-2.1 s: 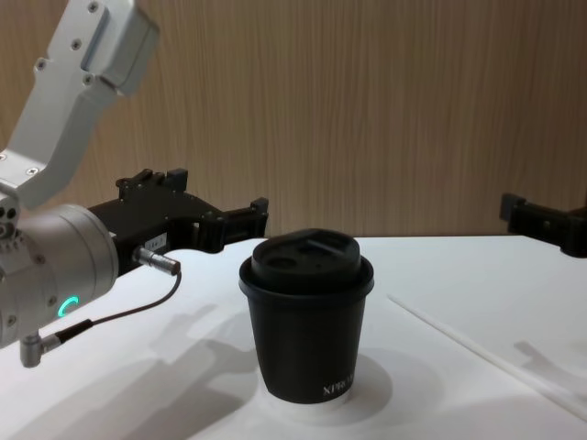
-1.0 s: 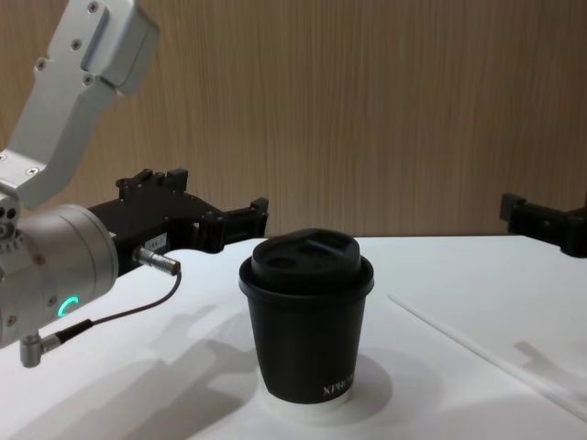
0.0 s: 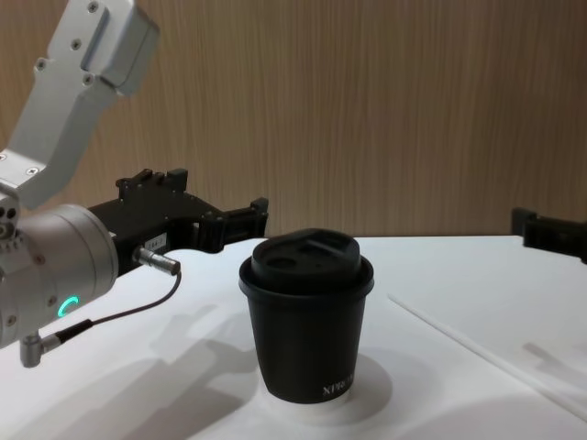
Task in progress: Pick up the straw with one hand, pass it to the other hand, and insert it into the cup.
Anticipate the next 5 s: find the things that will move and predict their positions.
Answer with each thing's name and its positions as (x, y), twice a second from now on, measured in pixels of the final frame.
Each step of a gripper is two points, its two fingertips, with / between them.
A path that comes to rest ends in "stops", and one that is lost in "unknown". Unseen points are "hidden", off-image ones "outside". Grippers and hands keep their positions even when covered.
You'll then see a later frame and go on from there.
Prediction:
right gripper: (517, 222)/(585, 203) (538, 259)/(585, 232) (531, 290)/(585, 260) (513, 319)/(582, 286) (485, 342)/(556, 302) (476, 346)/(545, 310) (482, 348)/(551, 317) (490, 364)/(558, 333) (494, 373)/(562, 342) (498, 379)/(559, 351) (515, 375)/(548, 359)

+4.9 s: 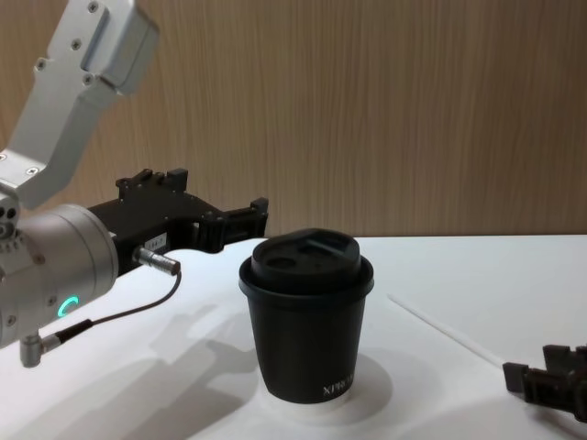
white straw: (489, 356) (497, 350) (498, 349) (501, 308) (502, 197) (499, 72) (507, 16) hidden hidden hidden hidden
right gripper: (510, 376)/(549, 357) (535, 371)/(545, 367) (539, 371)/(547, 368) (548, 334)/(555, 330) (553, 229)/(559, 226) (549, 109)/(556, 105) (537, 41)/(544, 36) outside outside outside outside

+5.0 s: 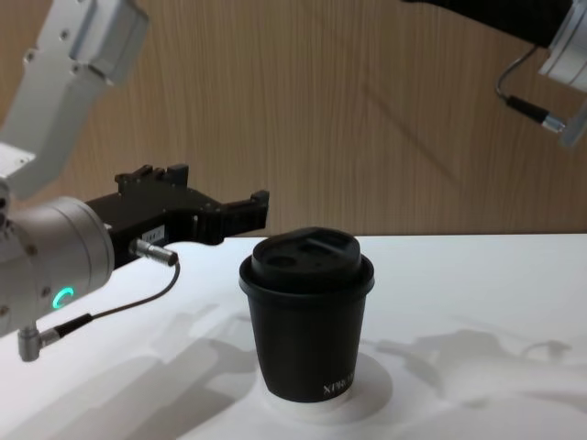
left gripper: (262, 202)/(182, 174) (273, 141)/(194, 127) (273, 58)/(199, 64) (235, 0)/(171, 5) outside outside outside outside outside outside outside

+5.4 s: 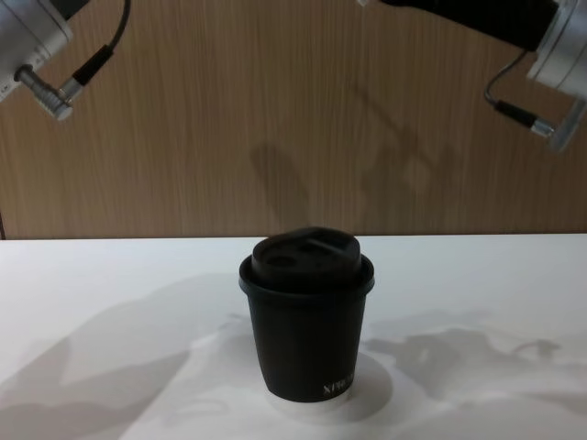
white straw: (363, 2) (363, 2) (360, 1) (339, 15) (317, 30) (293, 47) (275, 69) (263, 80) (256, 93) (251, 109) (248, 121)
left gripper: outside outside outside outside outside outside (255, 0)/(248, 0) (251, 0)/(245, 0) (250, 0)/(244, 4) (248, 12)/(242, 17) (249, 32)/(243, 36)

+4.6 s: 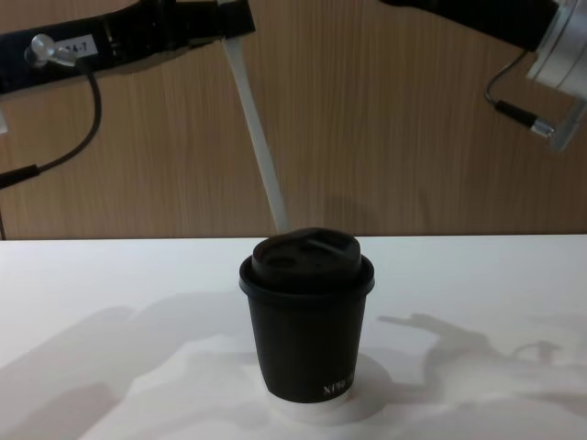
white straw: (250, 112) (248, 123) (245, 134) (245, 159) (245, 183) (245, 195) (244, 208) (244, 217) stops
left gripper: (248, 16)/(241, 20) (249, 36)/(243, 39) (246, 46)/(239, 49) (258, 75)/(238, 77) (271, 104)/(238, 104) (259, 72)/(221, 90) (247, 41)/(204, 76) (236, 17)/(189, 65) (229, 17)/(181, 66) (222, 17)/(173, 66) (216, 17)/(167, 67)

